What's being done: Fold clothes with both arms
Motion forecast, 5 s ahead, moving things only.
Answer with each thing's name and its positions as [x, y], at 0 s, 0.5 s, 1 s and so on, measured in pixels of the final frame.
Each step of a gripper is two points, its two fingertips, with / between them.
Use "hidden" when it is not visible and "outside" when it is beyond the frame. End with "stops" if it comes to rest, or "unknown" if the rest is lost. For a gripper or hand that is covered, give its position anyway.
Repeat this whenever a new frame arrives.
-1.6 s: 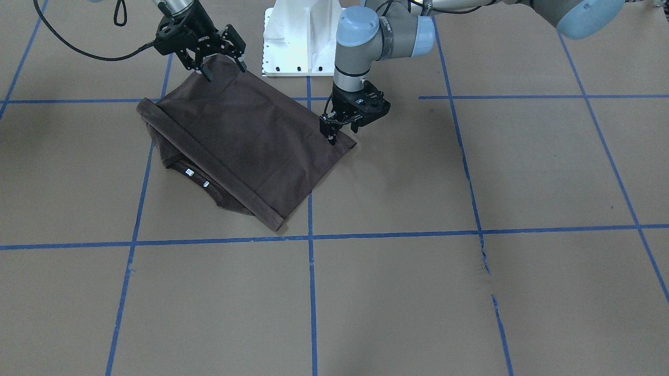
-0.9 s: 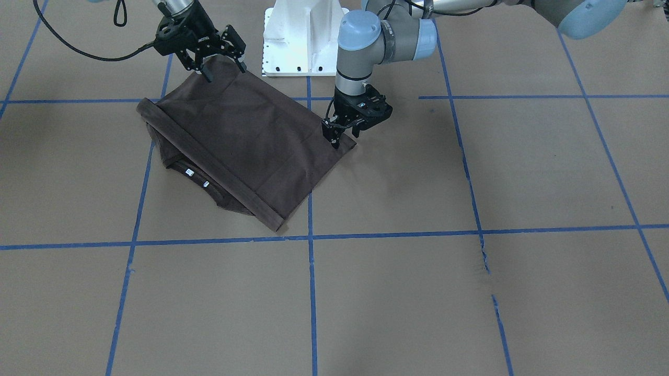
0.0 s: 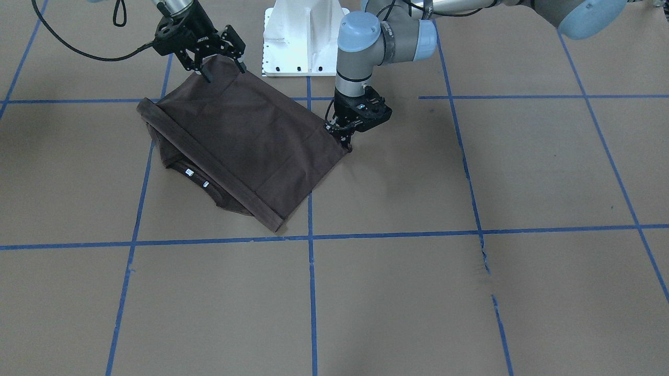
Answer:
dark brown T-shirt: [240, 144] [270, 168] [300, 191] [311, 205] [315, 215] stops
robot's left gripper: [345, 146]/[345, 146] [361, 167]/[360, 168] [394, 238]/[393, 239] [390, 288]/[390, 288] [398, 302]/[384, 307] [415, 282]/[376, 292] [426, 241]/[386, 249] [425, 228]/[385, 235] [424, 228]/[384, 234] [423, 227]/[383, 234] [419, 226]/[379, 232]
robot's right gripper: [244, 73]/[213, 82] [243, 73]/[213, 82] [242, 75]/[211, 84] [242, 76]/[210, 85] [243, 78]/[212, 87] [256, 108]/[223, 112] [279, 137]/[244, 139] [286, 139]/[251, 140] [281, 134]/[247, 134] [271, 134]/[237, 132] [253, 136]/[218, 134]

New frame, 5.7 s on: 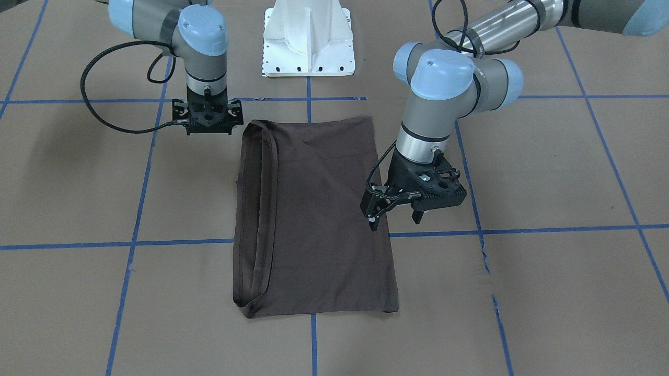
robot's left gripper: [413, 223]/[374, 229] [415, 224]/[375, 229] [419, 224]/[380, 229] [419, 224]/[380, 229] [419, 224]/[381, 229] [419, 224]/[381, 230] [420, 224]/[381, 230] [419, 224]/[381, 230] [418, 224]/[380, 229] [421, 221]/[383, 225] [396, 158]/[366, 166]
robot's right gripper: [230, 133]/[193, 134] [269, 142]/[233, 146] [277, 139]/[246, 144] [279, 142]/[261, 146] [277, 143]/[265, 145] [273, 143]/[269, 144] [269, 144]/[269, 144] [240, 143]/[240, 143] [235, 139]/[214, 142] [251, 148]/[213, 154] [256, 141]/[216, 147]

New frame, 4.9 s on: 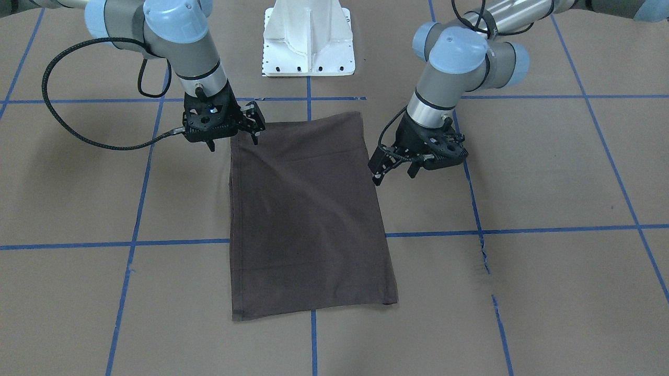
robot's left gripper: [408, 177]/[375, 184] [368, 123]/[342, 133] [366, 117]/[342, 127] [365, 117]/[342, 127] [364, 119]/[342, 128] [353, 123]/[349, 125] [352, 118]/[352, 119] stops
robot's right gripper: [255, 143]/[215, 149] [258, 136]/[219, 142] [259, 136]/[220, 141] [259, 136]/[220, 141] [259, 136]/[219, 141] [258, 136]/[219, 141] [259, 134]/[220, 138] [277, 119]/[244, 112] [277, 117]/[249, 104] [275, 127]/[248, 112] [280, 128]/[253, 113]

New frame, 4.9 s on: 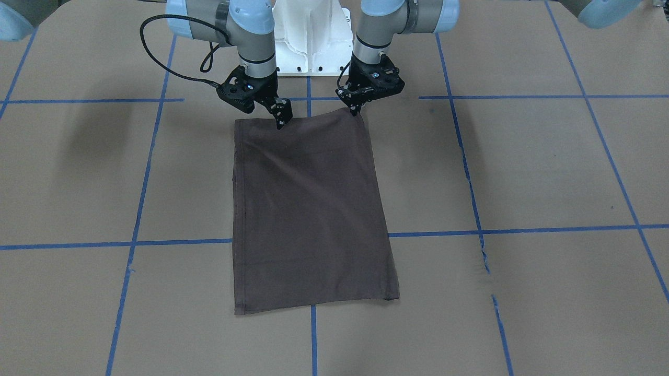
robot's right gripper: [279, 128]/[252, 112] [278, 132]/[252, 116] [275, 133]/[249, 117] [274, 132]/[248, 116] [274, 132]/[249, 118] [273, 132]/[253, 121] [271, 133]/[258, 125] [271, 131]/[271, 131] [274, 133]/[269, 130] [278, 141]/[254, 126] [274, 145]/[248, 129]

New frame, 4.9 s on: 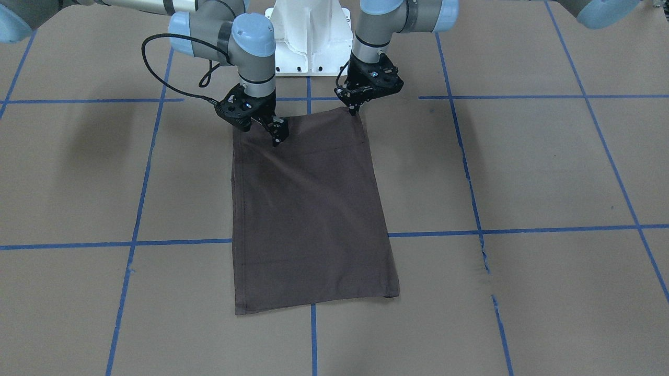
dark brown T-shirt: [308, 212] [308, 212] [308, 212] [308, 211] [308, 210] [307, 205] [306, 197] [305, 189] [307, 175] [311, 161] [311, 179]
robot's left gripper: [353, 115]/[352, 115] [353, 115]/[352, 115] [353, 115]/[352, 115] [353, 115]/[352, 115] [353, 115]/[352, 116] [353, 115]/[352, 116] [353, 115]/[352, 115] [351, 107]/[350, 107] [354, 68]/[353, 68] [343, 63]/[342, 63] [355, 123]/[355, 123]
robot's right gripper: [275, 145]/[249, 128] [274, 144]/[248, 127] [269, 144]/[243, 127] [268, 143]/[247, 129] [267, 141]/[252, 131] [268, 138]/[256, 131] [265, 135]/[263, 134] [267, 123]/[266, 122] [269, 90]/[268, 89] [269, 101]/[267, 100] [267, 161]/[265, 160]

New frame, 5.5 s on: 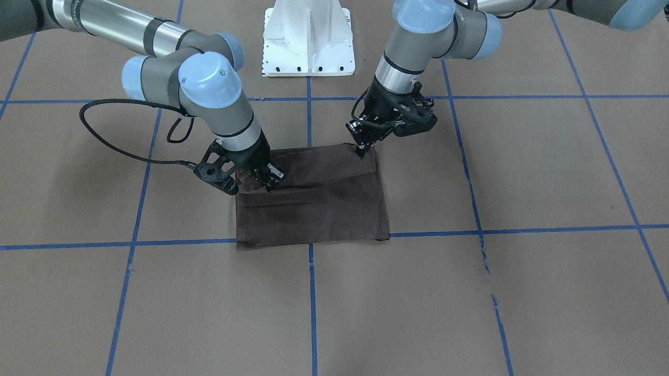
robot's left gripper: [361, 157]/[360, 157] [391, 235]/[380, 240] [428, 255]/[394, 265] [451, 237]/[416, 243] [456, 235]/[422, 240] [456, 234]/[422, 240] [455, 232]/[421, 237] [542, 224]/[503, 221] outside outside outside
robot's right gripper: [271, 188]/[269, 187] [267, 231]/[256, 225] [261, 254]/[225, 237] [279, 227]/[242, 211] [287, 214]/[252, 200] [271, 227]/[234, 214] [200, 266]/[157, 255] [94, 285]/[39, 281] outside outside outside

